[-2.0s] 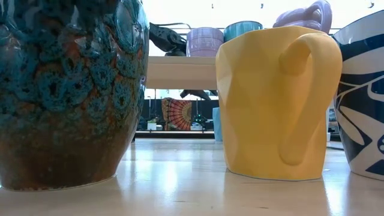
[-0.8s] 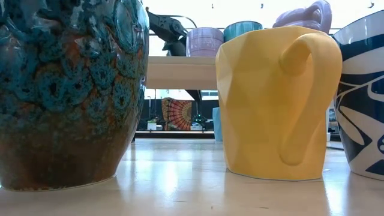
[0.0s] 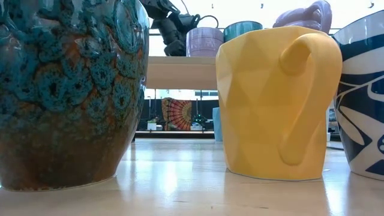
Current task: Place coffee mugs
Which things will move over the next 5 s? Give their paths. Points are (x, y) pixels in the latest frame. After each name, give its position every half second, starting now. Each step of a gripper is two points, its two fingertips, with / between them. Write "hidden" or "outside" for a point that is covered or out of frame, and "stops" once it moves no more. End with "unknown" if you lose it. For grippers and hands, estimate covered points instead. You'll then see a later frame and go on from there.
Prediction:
teal and brown glazed mug: (67, 81) (67, 81) (67, 81) (67, 81) (67, 81) (67, 81) (67, 81) (67, 81) (69, 70) (73, 42) (160, 9)
black robot gripper: (182, 68)/(195, 65) (175, 65)/(188, 62) (165, 44)/(173, 36) (136, 22)/(148, 14) (111, 9)/(129, 3) outside outside outside (33, 27)/(51, 29) outside outside

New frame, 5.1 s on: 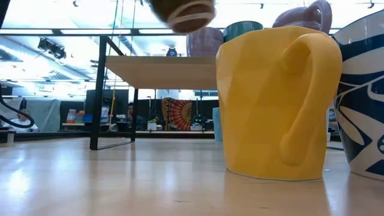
teal and brown glazed mug: (178, 3) (203, 7) (233, 7) (230, 8) (218, 10) (178, 21) (180, 22) (182, 23) (191, 24) (202, 23) (202, 24)

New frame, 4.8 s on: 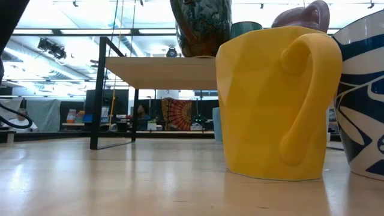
black robot gripper: outside outside outside outside outside (163, 18)/(168, 10) (147, 31)/(150, 26) (147, 41)/(150, 35) (152, 45)/(157, 36) (164, 57)/(170, 47) (181, 58)/(191, 47)

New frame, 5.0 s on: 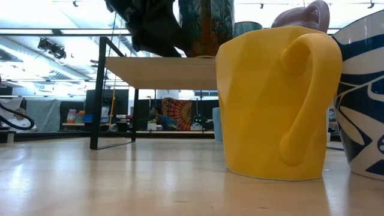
teal and brown glazed mug: (206, 24) (212, 25) (221, 25) (233, 25) (243, 25) stops
black robot gripper: (181, 58)/(191, 47) (187, 55)/(199, 41) (194, 47)/(206, 31) (207, 50)/(219, 34) (214, 37)/(227, 19) (215, 26)/(228, 8) (226, 13)/(237, 0) (242, 5)/(251, 0) (245, 5)/(255, 0) (244, 6)/(255, 1) (232, 16)/(245, 7)

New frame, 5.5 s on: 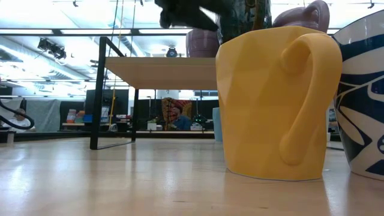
teal and brown glazed mug: (243, 25) (247, 25) (252, 26) (254, 26) (254, 26) (254, 26) hidden hidden hidden hidden hidden
yellow faceted mug: (277, 103) (277, 103) (277, 103) (277, 103) (277, 103) (277, 103) (277, 103) (274, 99) (258, 76) (238, 52) (210, 24)
black robot gripper: (217, 29)/(232, 13) (221, 37)/(236, 22) (225, 44)/(240, 31) (224, 32)/(238, 13) outside outside outside (317, 34)/(286, 35) (282, 16)/(262, 17) (261, 5)/(247, 6) outside

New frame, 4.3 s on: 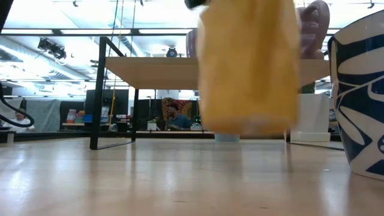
yellow faceted mug: (249, 63) (221, 35) (194, 8) (196, 18) (201, 26) (202, 26) (202, 29) stops
black robot gripper: (261, 5)/(247, 6) outside outside outside (208, 2)/(204, 2) (210, 2)/(205, 2) (211, 3)/(204, 4) (212, 3)/(202, 4) outside outside outside

